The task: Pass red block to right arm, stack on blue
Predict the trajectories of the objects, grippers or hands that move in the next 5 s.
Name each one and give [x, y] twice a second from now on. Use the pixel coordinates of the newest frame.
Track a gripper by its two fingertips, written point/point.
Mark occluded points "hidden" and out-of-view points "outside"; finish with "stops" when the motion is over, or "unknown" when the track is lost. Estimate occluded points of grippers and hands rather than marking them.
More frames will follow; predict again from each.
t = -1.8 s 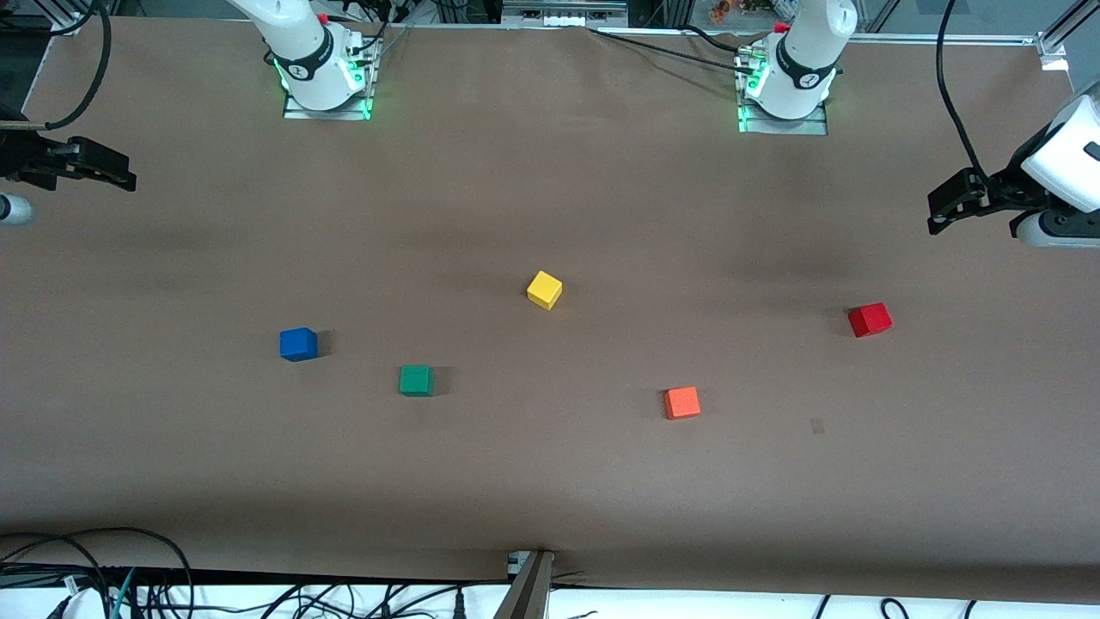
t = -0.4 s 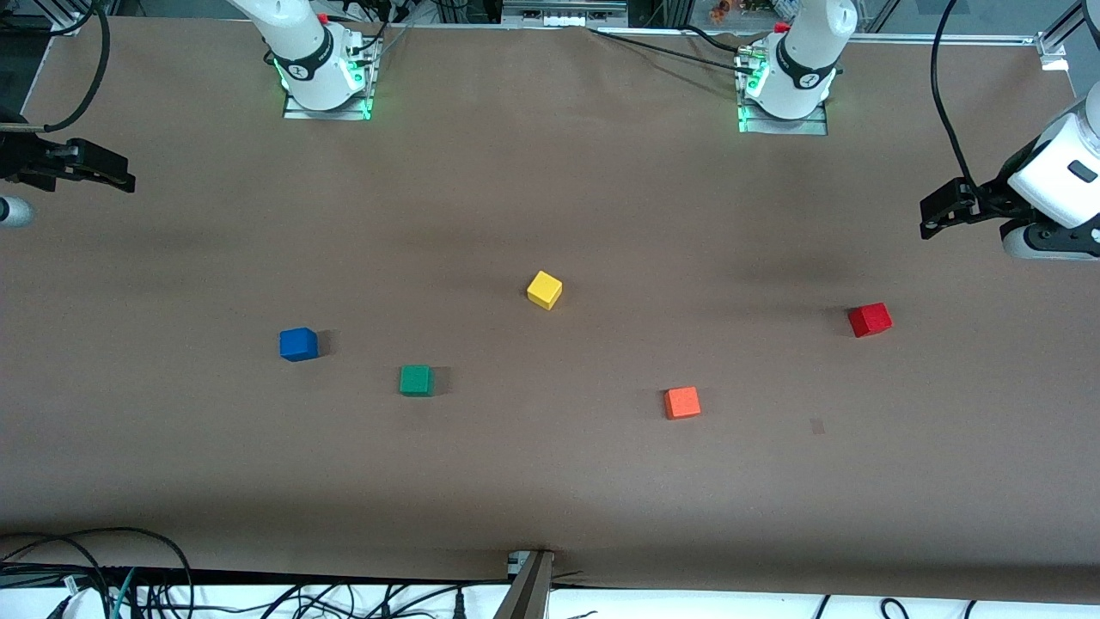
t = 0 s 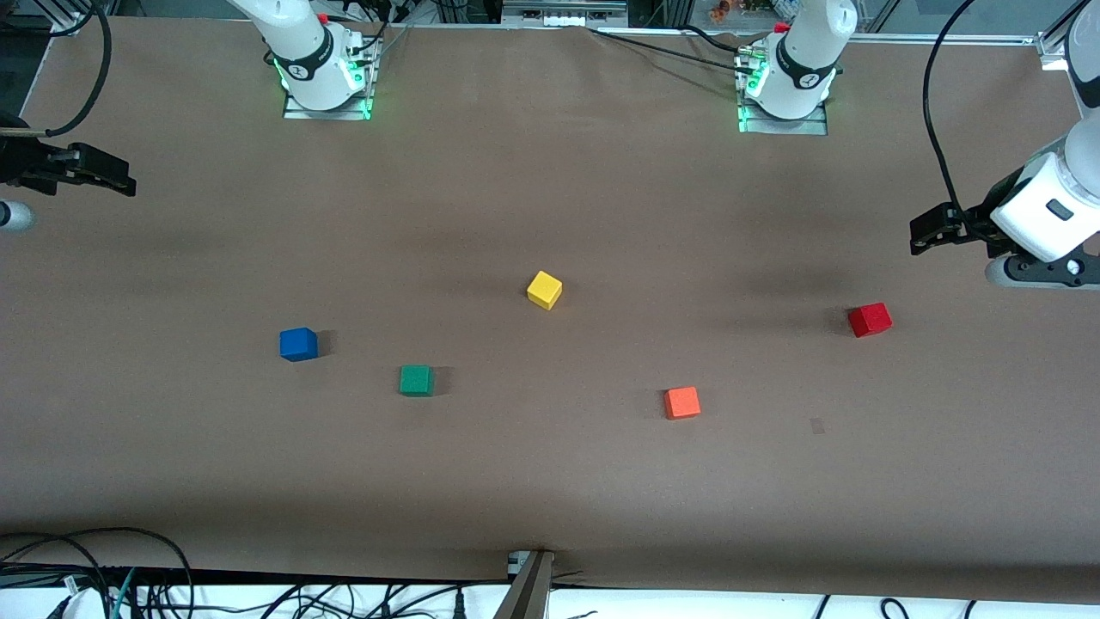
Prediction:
red block: [870, 320] [870, 320] [870, 320] [870, 320] [870, 320] [870, 320] [870, 320] [870, 320] [868, 321] [866, 325] [846, 327]
robot's left gripper: [914, 247]/[985, 250] [920, 245]/[987, 237] [915, 242]/[979, 230] [896, 298]/[951, 288] [868, 319]/[917, 313] [851, 313]/[896, 309] [845, 313]/[889, 309] [843, 319]/[887, 315] [840, 321]/[881, 315] [848, 325]/[873, 321] [843, 331]/[870, 329]
robot's right gripper: [58, 189]/[130, 189] [58, 189]/[130, 190] [59, 189]/[130, 190] [60, 190]/[131, 190] [60, 190]/[132, 190] [74, 195]/[142, 195] [91, 206]/[157, 204] [93, 207]/[160, 206] [100, 211]/[165, 209] [151, 220]/[210, 214] [238, 249]/[284, 238]

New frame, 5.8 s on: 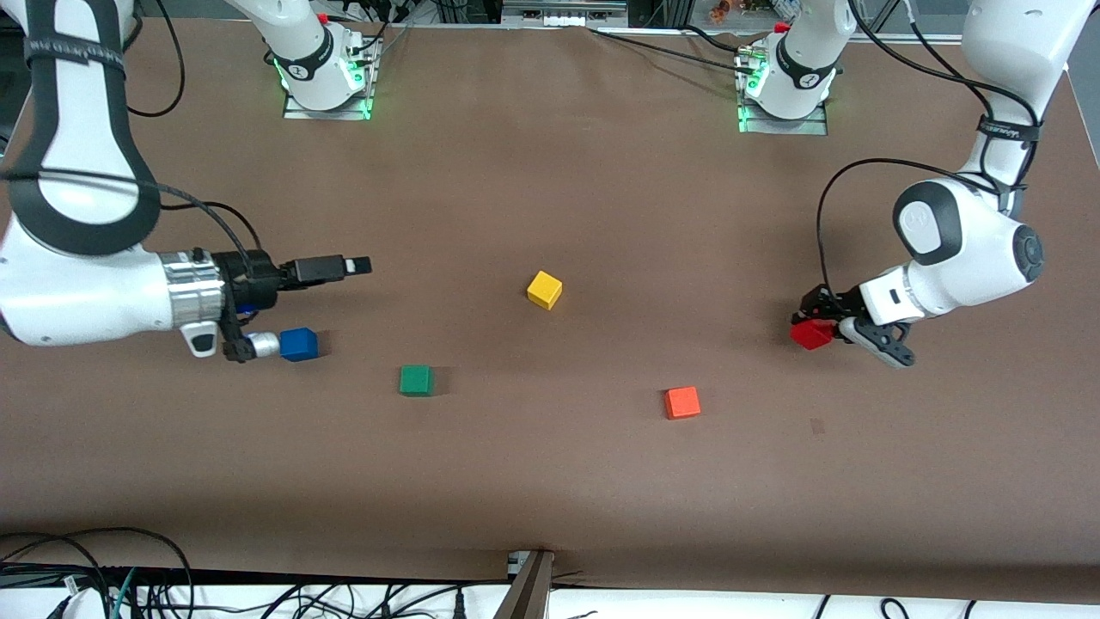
red block: [813, 330] [726, 308] [657, 303] [586, 300] [536, 296] [514, 295] [497, 290] [484, 279] [481, 281] [473, 283] [415, 301]
robot's left gripper: [793, 321]/[813, 335] [710, 282]/[719, 304] [647, 285]/[646, 313] [571, 287]/[573, 320] [524, 280]/[528, 312] [498, 278]/[503, 310] [483, 271]/[489, 304] [471, 264]/[477, 296] [470, 267]/[478, 302] [478, 265]/[494, 318] [504, 271]/[516, 328]
robot's right gripper: [343, 272]/[369, 265] [396, 292]/[418, 290] [444, 295]/[457, 303] [482, 287]/[492, 301] [487, 284]/[495, 292] [488, 279]/[490, 282] [489, 286]/[486, 291] [494, 289]/[491, 293] [494, 291]/[492, 295] [487, 293]/[485, 296] [424, 312]/[432, 309]

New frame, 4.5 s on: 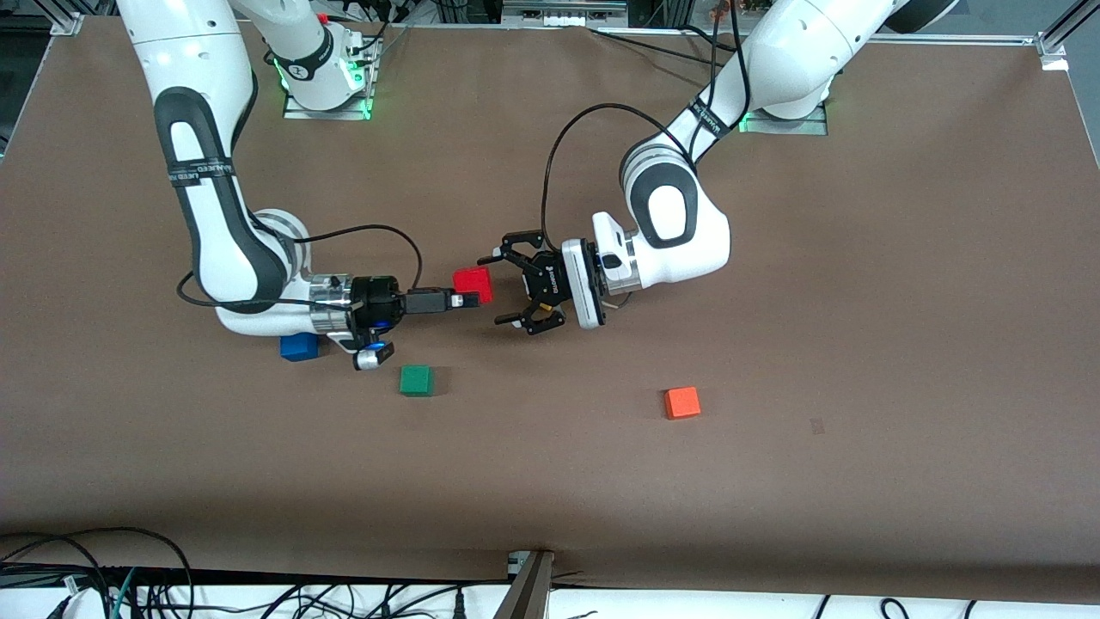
red block: [473, 284] [411, 303] [349, 322] [287, 341] [277, 345] [272, 347] [282, 340] stops
robot's left gripper: [478, 265]/[494, 318] [510, 273]/[521, 331] [552, 265]/[558, 321] [640, 245]/[647, 298] [739, 236]/[755, 285] [774, 225]/[817, 259] [852, 235]/[921, 246] [918, 252]/[989, 253] [904, 245]/[973, 247] [909, 258]/[979, 260] [913, 260]/[983, 262]
robot's right gripper: [484, 295]/[482, 297] [420, 313]/[428, 309] [343, 339]/[365, 331] [282, 356]/[310, 346] [262, 366]/[291, 357] [263, 363]/[292, 355] [273, 356]/[301, 348] stops

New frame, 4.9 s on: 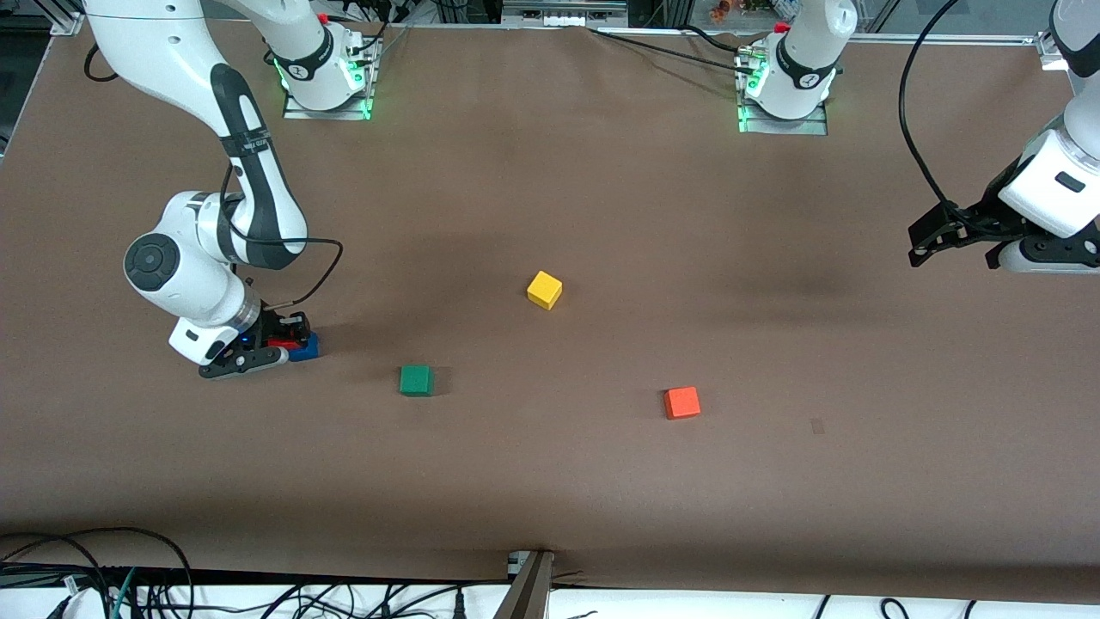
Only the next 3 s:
robot's right gripper: [274, 350]/[302, 344] [253, 356]/[301, 345] [247, 341]/[296, 330] [182, 300]/[238, 287] [131, 265]/[194, 256] [83, 206]/[154, 199] [54, 165]/[126, 160]

